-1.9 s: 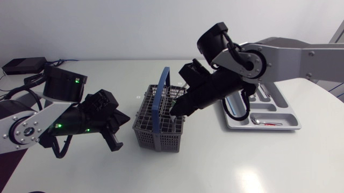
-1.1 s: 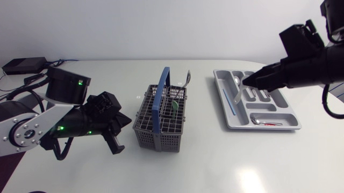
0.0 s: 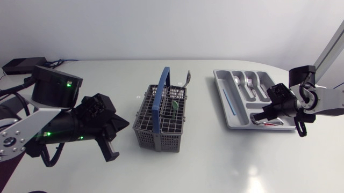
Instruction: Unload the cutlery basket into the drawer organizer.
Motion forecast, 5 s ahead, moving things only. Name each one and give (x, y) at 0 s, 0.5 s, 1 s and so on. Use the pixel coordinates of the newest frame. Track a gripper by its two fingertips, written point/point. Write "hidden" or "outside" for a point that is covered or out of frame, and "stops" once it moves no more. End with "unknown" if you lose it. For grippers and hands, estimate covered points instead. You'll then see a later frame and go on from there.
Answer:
large metal spoon: (181, 90) (181, 90) (181, 90) (181, 90) (181, 90) (187, 102) (187, 111) stops
small green plastic spoon: (174, 112) (174, 112) (174, 112) (174, 111) (173, 110) (162, 115) (156, 116) (156, 116) hidden hidden (156, 116)
robot's left gripper: (128, 128)/(130, 131) (132, 138)/(133, 141) (137, 146)/(138, 149) (141, 145)/(142, 148) (137, 139)/(138, 141) (125, 122)/(127, 124) (121, 103)/(123, 105) (118, 106)/(120, 109) (145, 115)/(146, 118) (175, 104)/(179, 113) (190, 106)/(196, 120)
robot's right gripper: (265, 114)/(268, 113) (247, 97)/(261, 91) (199, 88)/(210, 86) (188, 87)/(190, 87) (182, 92)/(182, 92) (188, 110)/(188, 110) (199, 110)/(200, 110) (215, 97)/(218, 94) (204, 104)/(207, 97) (217, 116)/(218, 108) (225, 118)/(225, 110)

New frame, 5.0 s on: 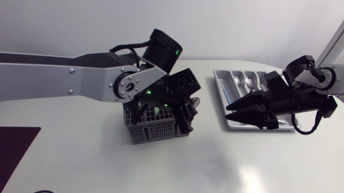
gray cutlery basket with blue handle: (159, 113) (152, 110) (150, 109) stops
large metal spoon: (187, 111) (184, 106) (179, 94) (178, 77) (183, 67) (194, 81) (205, 106) (207, 110) (209, 110) (220, 105) (233, 76)
small green plastic spoon: (156, 116) (154, 115) (151, 111) stops
robot's left gripper: (190, 106)/(196, 120) (194, 106)/(195, 108) (188, 90)/(189, 91) (186, 70)/(187, 71) (186, 55)/(188, 55) (201, 77)/(203, 78) (214, 101)/(215, 103) (216, 104)/(217, 105) (214, 99)/(217, 102) (189, 68)/(207, 82) (165, 70)/(184, 87)
robot's right gripper: (225, 118)/(225, 110) (225, 122)/(226, 113) (225, 124)/(226, 115) (226, 125)/(226, 116) (227, 122)/(227, 109) (223, 128)/(222, 110) (208, 133)/(204, 113) (200, 122)/(200, 118) (201, 123)/(201, 123) (218, 114)/(218, 114) (235, 78)/(235, 78)

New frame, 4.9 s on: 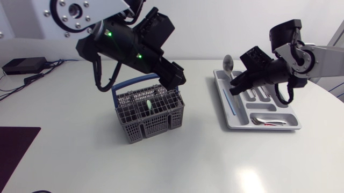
large metal spoon: (232, 79) (238, 62) (240, 71) (240, 83) (239, 85) (239, 86) hidden hidden hidden hidden hidden
robot's left gripper: (169, 73)/(188, 89) (154, 70)/(174, 88) (152, 71)/(171, 89) (151, 72)/(171, 90) (150, 71)/(170, 90) (138, 81)/(156, 104) (122, 103)/(137, 127) (115, 105)/(131, 127) (113, 107)/(129, 128) (116, 108)/(131, 129) (132, 96)/(149, 109)
robot's right gripper: (231, 84)/(231, 84) (240, 73)/(240, 73) (245, 77)/(245, 77) (243, 79)/(244, 79) (238, 83)/(243, 82) (217, 70)/(228, 66) (190, 78)/(203, 70) (173, 88)/(181, 82) (165, 99)/(166, 98) (162, 100)/(162, 100) (164, 92)/(173, 85)

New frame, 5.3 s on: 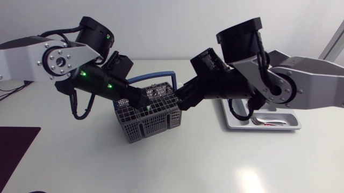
small green plastic spoon: (149, 111) hidden hidden (144, 92) (151, 87) (163, 103) (175, 124) (187, 146) (186, 152) (197, 141) (236, 116)
robot's left gripper: (135, 101)/(153, 109) (145, 103)/(157, 108) (148, 108)/(152, 110) (145, 93)/(147, 94) (148, 81)/(150, 82) (164, 110)/(164, 112) (178, 135)/(178, 137) (181, 145)/(181, 148) (179, 149)/(179, 152) (178, 121)/(178, 145) (160, 99)/(171, 117)
robot's right gripper: (174, 94)/(184, 87) (183, 92)/(194, 85) (185, 99)/(196, 91) (187, 98)/(198, 91) (190, 97)/(200, 87) (187, 120)/(193, 104) (186, 153)/(188, 133) (186, 159)/(186, 147) (183, 156)/(183, 155) (190, 151)/(190, 151) (236, 119)/(236, 119)

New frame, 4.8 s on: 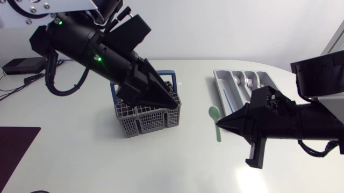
gray cutlery basket with blue handle: (147, 106) (147, 106) (147, 106) (147, 106) (147, 106) (147, 106) (144, 105) (145, 104) (150, 103) (155, 101) (159, 100)
small green plastic spoon: (216, 122) (259, 110) (273, 113) (274, 117) (271, 119) (269, 122) stops
robot's left gripper: (169, 97)/(177, 116) (152, 105)/(164, 124) (143, 106)/(156, 124) (138, 105)/(151, 123) (124, 103)/(138, 120) (112, 111)/(127, 127) (102, 112)/(117, 125) (108, 110)/(123, 121) (124, 107)/(138, 119) (126, 105)/(140, 117) (120, 100)/(135, 113)
robot's right gripper: (217, 126)/(217, 126) (260, 110)/(260, 110) (272, 116)/(272, 116) (273, 121)/(274, 119) (264, 121)/(271, 109) (213, 103)/(222, 91) (182, 104)/(189, 94) (173, 109)/(181, 100) (179, 111)/(187, 101) (180, 113)/(188, 103) (192, 103)/(201, 94)

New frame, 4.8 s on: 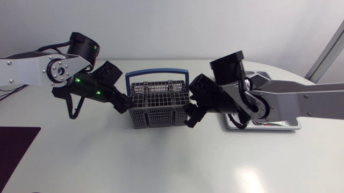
robot's left gripper: (122, 99)/(136, 111) (120, 102)/(135, 114) (118, 101)/(133, 114) (117, 99)/(132, 111) (115, 99)/(130, 111) (115, 100)/(129, 111) (115, 98)/(130, 110) (97, 76)/(116, 90) (72, 72)/(96, 86) (56, 78)/(83, 91) (43, 89)/(74, 103)
robot's right gripper: (183, 109)/(192, 99) (193, 108)/(202, 99) (185, 113)/(193, 104) (191, 111)/(199, 102) (186, 112)/(194, 103) (179, 115)/(187, 106) (188, 109)/(196, 100) (207, 98)/(226, 82) (235, 92)/(262, 75) (260, 98)/(292, 81) (276, 104)/(313, 90)

